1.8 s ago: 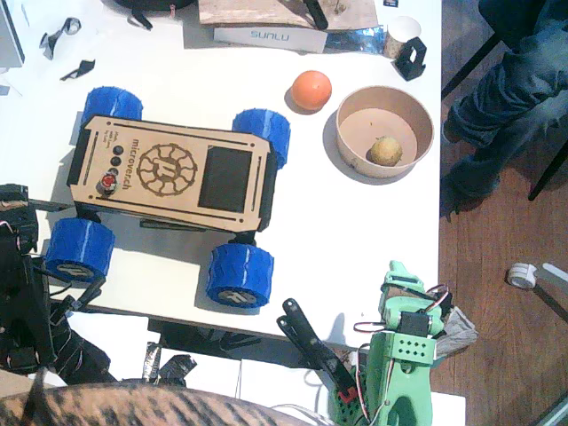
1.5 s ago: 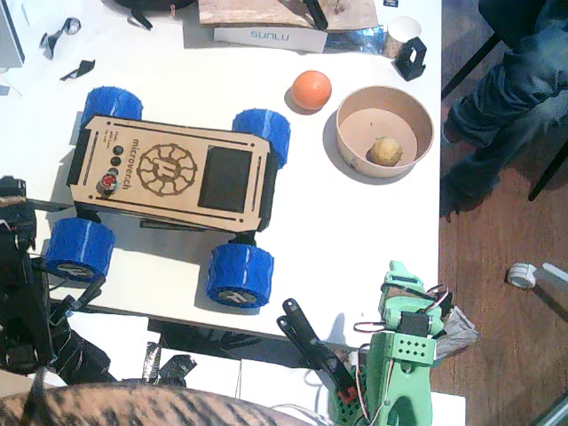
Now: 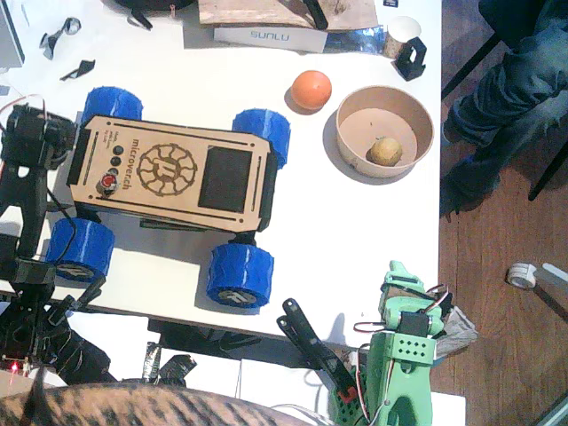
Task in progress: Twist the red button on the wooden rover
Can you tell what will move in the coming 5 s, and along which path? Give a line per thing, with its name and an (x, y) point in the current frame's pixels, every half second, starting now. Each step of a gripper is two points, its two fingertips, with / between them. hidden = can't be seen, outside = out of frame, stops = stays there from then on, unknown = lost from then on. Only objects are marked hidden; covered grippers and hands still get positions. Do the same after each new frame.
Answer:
left gripper: (55, 161)/(57, 153) (63, 160)/(66, 151) (78, 160)/(82, 150) (90, 166)/(95, 154) (96, 176)/(102, 159) (100, 185)/(107, 164) (104, 192)/(111, 169) (106, 194)/(113, 170) (106, 194)/(112, 170) (105, 193)/(111, 171) (103, 190)/(113, 173)

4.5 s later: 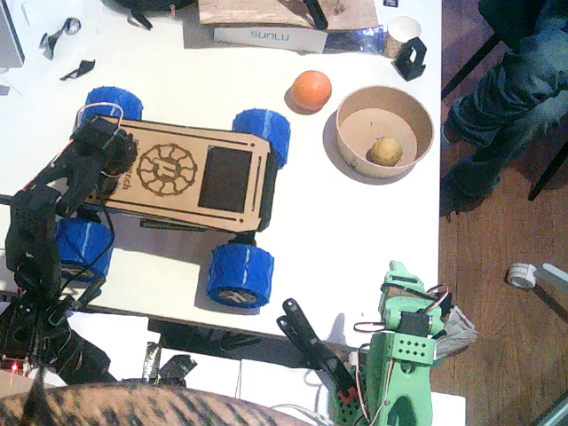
left gripper: (105, 193)/(111, 171) (103, 190)/(113, 173) (100, 186)/(115, 174) (100, 184)/(117, 177) (100, 182)/(118, 179) (100, 181)/(118, 181) (100, 180)/(119, 182) (100, 180)/(119, 182) (102, 180)/(121, 182) (106, 181)/(127, 184) (95, 173)/(114, 177)

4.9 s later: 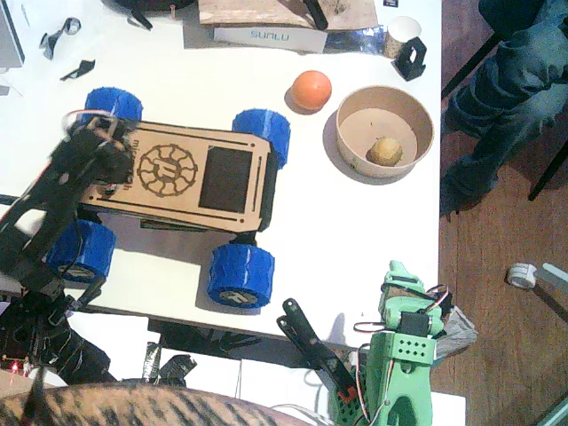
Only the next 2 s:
left gripper: (99, 176)/(120, 179) (54, 175)/(72, 176) (6, 189)/(22, 183) (3, 199)/(11, 193) (6, 195)/(11, 190)

